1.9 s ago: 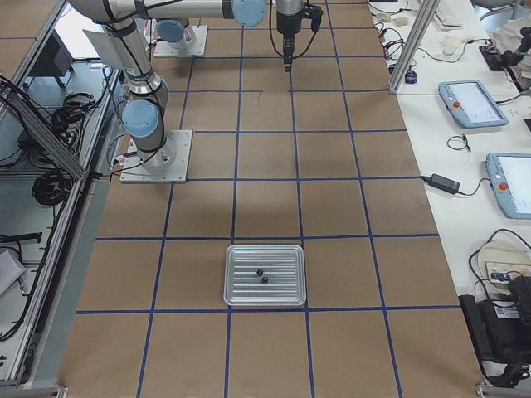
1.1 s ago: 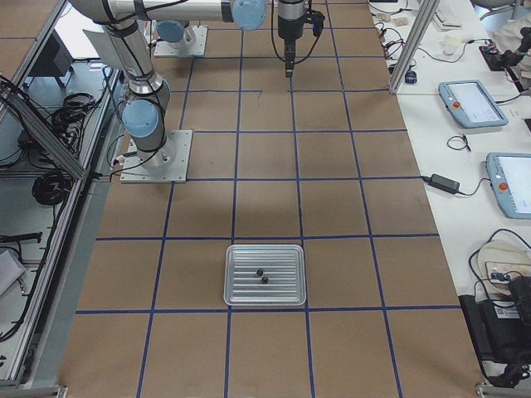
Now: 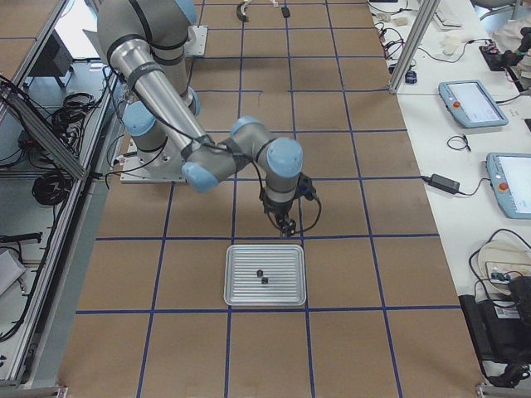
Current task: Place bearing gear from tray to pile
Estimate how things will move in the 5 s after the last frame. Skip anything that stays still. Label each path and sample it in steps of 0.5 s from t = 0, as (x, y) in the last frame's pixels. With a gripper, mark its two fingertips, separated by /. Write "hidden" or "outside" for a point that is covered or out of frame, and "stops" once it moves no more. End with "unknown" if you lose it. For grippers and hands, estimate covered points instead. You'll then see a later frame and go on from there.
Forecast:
small black bearing gear: (260, 272) (260, 272) (260, 272) (260, 272) (260, 272) (260, 272) (260, 272) (260, 272) (266, 247) (272, 196) (277, 122)
robot's right gripper: (268, 216)/(282, 238) (257, 246)/(267, 270) (255, 248)/(264, 271) (255, 251)/(264, 274) (255, 251)/(264, 274) (255, 253)/(263, 275) (256, 258)/(261, 272) (257, 261)/(260, 269) (262, 252)/(265, 260) (270, 178)/(272, 186) (276, 109)/(277, 115)

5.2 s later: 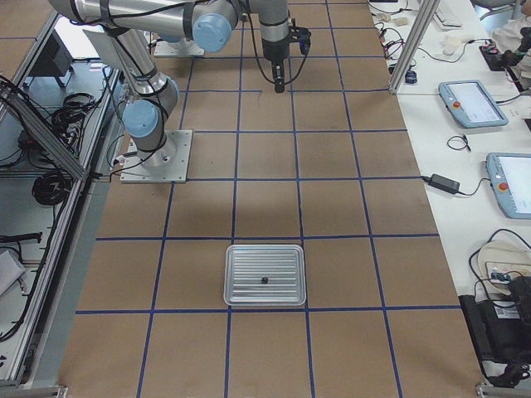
small black bearing gear: (280, 90) (284, 73) (289, 59) (294, 87) (292, 89) (291, 90) (291, 90) (291, 90) (291, 90) (291, 90) hidden
robot's left gripper: outside outside outside outside outside (292, 17)/(291, 28) (298, 56)/(294, 68) (297, 75)/(292, 87) (297, 81)/(292, 93) (294, 87)/(292, 93) (299, 77)/(298, 81)
robot's right gripper: (280, 89)/(280, 94) (289, 56)/(289, 61) (291, 57)/(290, 61) (292, 54)/(291, 62) (305, 51)/(308, 64) (303, 105)/(316, 120) (287, 196)/(300, 215) (275, 247)/(287, 266) (269, 260)/(281, 278) (264, 265)/(274, 282) (263, 269)/(273, 284)

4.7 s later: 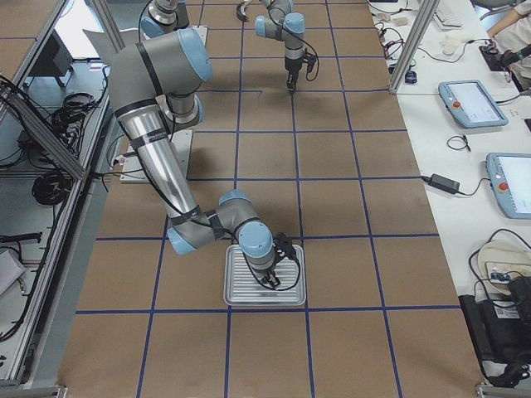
small black bearing gear: (265, 280) (265, 280) (265, 280) (266, 272) (273, 240) (279, 202) (282, 150) (284, 98) (287, 62) stops
robot's left gripper: (294, 88)/(292, 91) (305, 65)/(304, 68) (309, 27)/(308, 30) (292, 2)/(291, 4) outside (266, 2)/(266, 3) (268, 6)/(268, 7) (267, 6)/(266, 9) outside/(269, 5) outside outside/(284, 5)
robot's right gripper: (263, 267)/(273, 283) (263, 270)/(273, 284) (263, 273)/(270, 285) (264, 276)/(268, 282) (268, 264)/(272, 270) (276, 184)/(280, 190) (280, 110)/(283, 115) (286, 65)/(287, 70) (286, 60)/(287, 65) (290, 59)/(290, 63) (290, 58)/(291, 63)

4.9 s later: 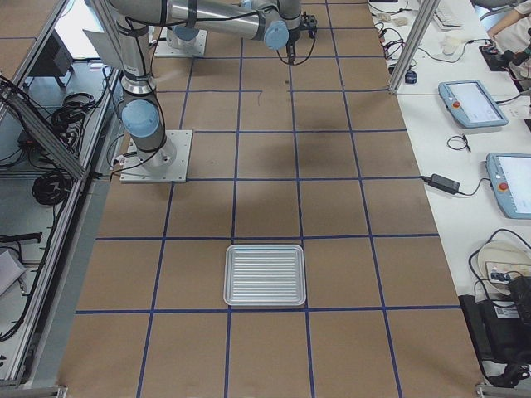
small black bearing gear: (291, 62) (288, 76) (285, 90) (285, 90) (285, 90) (285, 90) (285, 90) (285, 90) hidden hidden hidden
robot's left gripper: outside/(284, 3) (294, 6)/(291, 14) (299, 25)/(296, 35) (299, 47)/(296, 57) (298, 68)/(293, 78) (292, 79)/(286, 90) (290, 82)/(285, 93) (289, 85)/(285, 93) (289, 88)/(287, 91) (298, 71)/(297, 74) (302, 31)/(303, 33)
robot's right gripper: (290, 58)/(291, 63) (291, 53)/(293, 66) (296, 50)/(300, 65) (293, 55)/(298, 71) stops

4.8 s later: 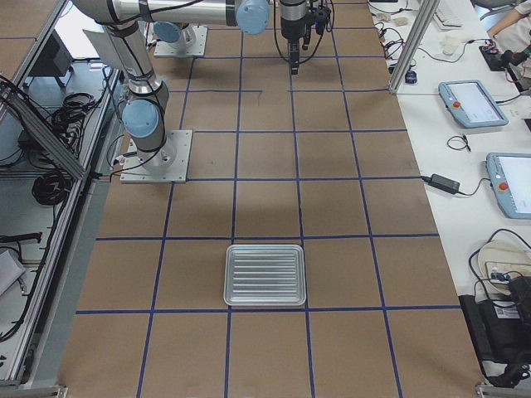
robot's left gripper: (305, 45)/(305, 48) (295, 14)/(295, 17) outside/(280, 1) outside/(270, 1) (268, 4)/(268, 5) (267, 5)/(267, 7) (268, 6)/(267, 7) (268, 3)/(268, 8) (268, 1)/(268, 7) outside outside

